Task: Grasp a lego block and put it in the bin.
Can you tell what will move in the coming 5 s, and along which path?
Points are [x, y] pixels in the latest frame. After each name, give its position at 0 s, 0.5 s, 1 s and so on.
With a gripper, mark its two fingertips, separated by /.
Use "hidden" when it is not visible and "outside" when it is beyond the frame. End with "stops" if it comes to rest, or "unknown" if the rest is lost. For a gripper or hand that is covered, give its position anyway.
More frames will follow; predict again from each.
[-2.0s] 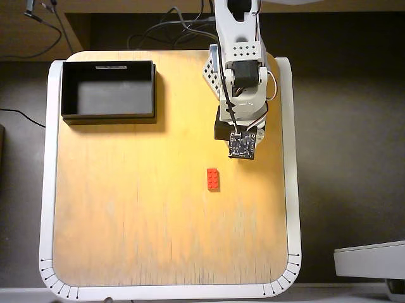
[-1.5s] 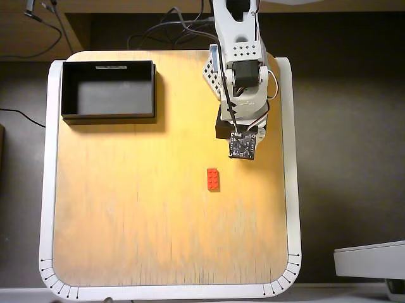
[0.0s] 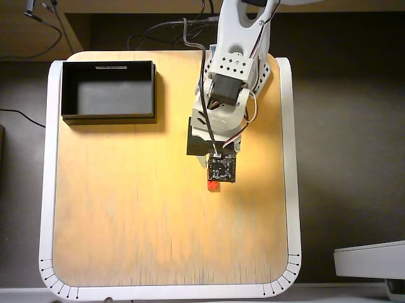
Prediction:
red lego block: [213, 179] hidden hidden hidden hidden hidden [184, 188] [167, 158] [139, 109] [124, 88] [118, 87]
gripper: [199, 247]/[199, 245] [192, 259]/[196, 250] [191, 265]/[196, 255] [196, 269]/[199, 259] [200, 272]/[203, 261] [200, 271]/[201, 268] [185, 267]/[185, 264] [113, 195]/[112, 195] [53, 115]/[55, 115] [27, 80]/[31, 81] [18, 88]/[22, 88]

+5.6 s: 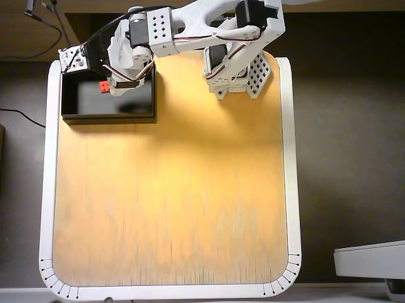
red lego block: [111, 86] [116, 93] stops
gripper: [17, 99]/[22, 99] [15, 98]/[25, 99] [18, 112]/[24, 111] [79, 136]/[77, 136] [187, 151]/[186, 152] [262, 191]/[261, 191] [275, 207]/[275, 207] [273, 209]/[273, 209] stops

